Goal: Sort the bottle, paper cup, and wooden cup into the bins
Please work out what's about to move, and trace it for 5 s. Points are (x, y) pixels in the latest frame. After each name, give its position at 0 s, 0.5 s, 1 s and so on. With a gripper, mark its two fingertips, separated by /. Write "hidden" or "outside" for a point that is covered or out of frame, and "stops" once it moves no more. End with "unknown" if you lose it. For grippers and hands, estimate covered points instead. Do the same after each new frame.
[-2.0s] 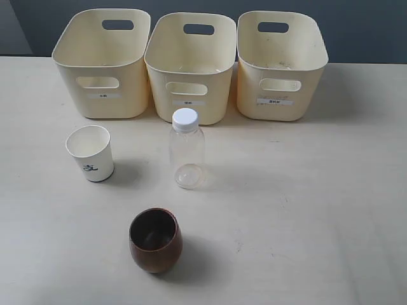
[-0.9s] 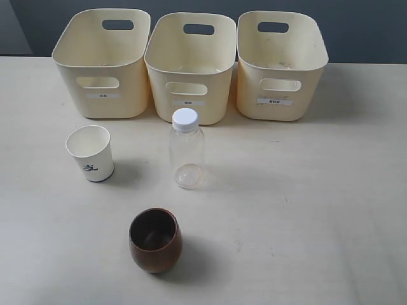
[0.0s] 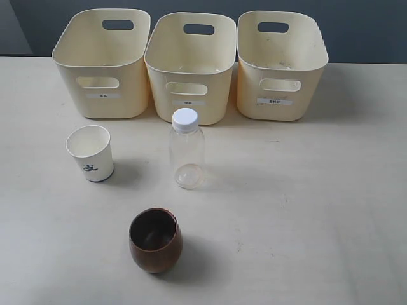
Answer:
robot's right gripper: outside outside outside outside (402, 186)/outside (380, 178)/(393, 179) (371, 128)/(385, 132) (312, 92)/(323, 108) (194, 160)/(222, 161) (146, 205)/(180, 199) (150, 209)/(184, 202)

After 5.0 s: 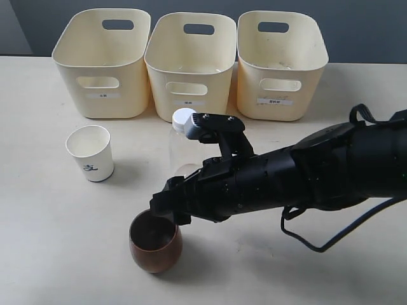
brown wooden cup: (156, 240) (157, 240) (159, 240) (143, 227) (118, 180) (98, 94) (87, 40) (91, 34) (94, 32) (91, 44) (121, 69)
robot's right gripper: (150, 209)/(184, 202) (155, 219)/(188, 213) (156, 225)/(189, 221) (172, 234)/(176, 233) (114, 185)/(120, 184) (97, 59)/(103, 59) (101, 36)/(107, 36) (100, 22)/(105, 22) (112, 30)/(117, 30) (98, 34)/(111, 32) (79, 14)/(111, 12)

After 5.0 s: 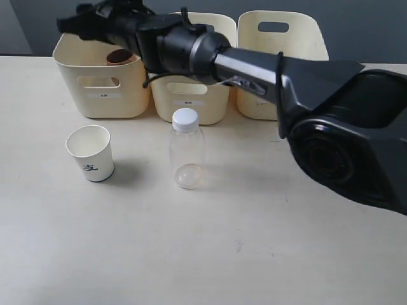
clear plastic bottle with white cap: (187, 149) (187, 149) (187, 149) (187, 149) (187, 149) (187, 149) (187, 149) (187, 149) (189, 148) (193, 144) (230, 53)
robot's right gripper: (79, 14)/(111, 12) outside (152, 57)/(187, 45) (158, 80)/(192, 67) (152, 98)/(184, 84) (158, 105)/(189, 91) (158, 110)/(188, 96) (169, 125)/(198, 110) (172, 127)/(199, 113) (179, 120)/(203, 109) (223, 14)/(257, 7)

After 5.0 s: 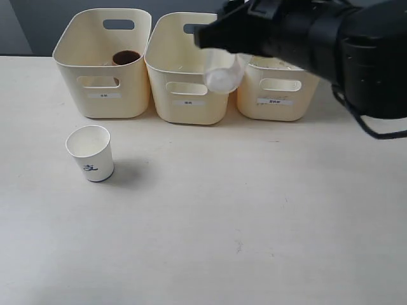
clear plastic bottle with white cap: (230, 53) (301, 9) (317, 15) (294, 27) (277, 38) (272, 50) (266, 63) (264, 70) stops
robot's right gripper: (223, 14)/(257, 7) outside outside outside (272, 9)/(300, 5) (265, 15)/(293, 10) (265, 18)/(308, 16) (240, 18)/(284, 16) (206, 65)/(245, 66) (150, 95)/(193, 88) (130, 91)/(176, 93)

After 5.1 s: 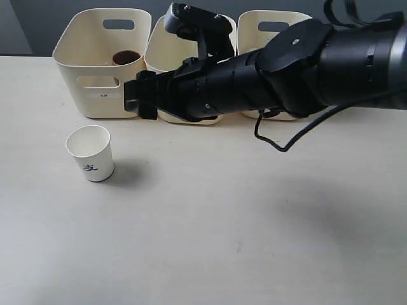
white paper cup: (90, 153) (90, 153) (90, 153) (90, 153) (90, 153) (90, 153) (90, 153) (90, 153) (91, 155) (88, 154) (84, 90)
robot's right gripper: (128, 100)/(173, 102) (85, 119)/(131, 120) (76, 143)/(120, 143) (80, 137)/(123, 138) (82, 134)/(125, 135) (83, 133)/(126, 134) (83, 135)/(125, 137) (86, 141)/(128, 142) (90, 144)/(124, 145) (100, 150)/(107, 150) (86, 85)/(88, 85)

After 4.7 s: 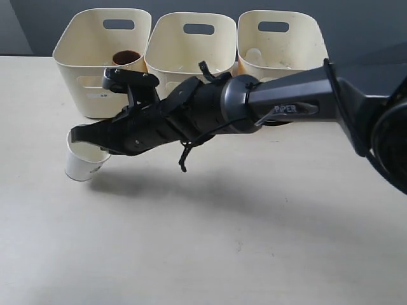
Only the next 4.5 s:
white paper cup: (87, 153) (83, 58) (144, 16) (185, 25) (193, 53) (204, 86) stops
robot's right gripper: (104, 143)/(105, 143) (81, 35)/(83, 35) (178, 0)/(179, 0) (206, 11)/(207, 11) (207, 45)/(208, 45) (191, 48)/(220, 49) (190, 54)/(214, 54) (222, 29)/(222, 29) (316, 10)/(316, 10) outside

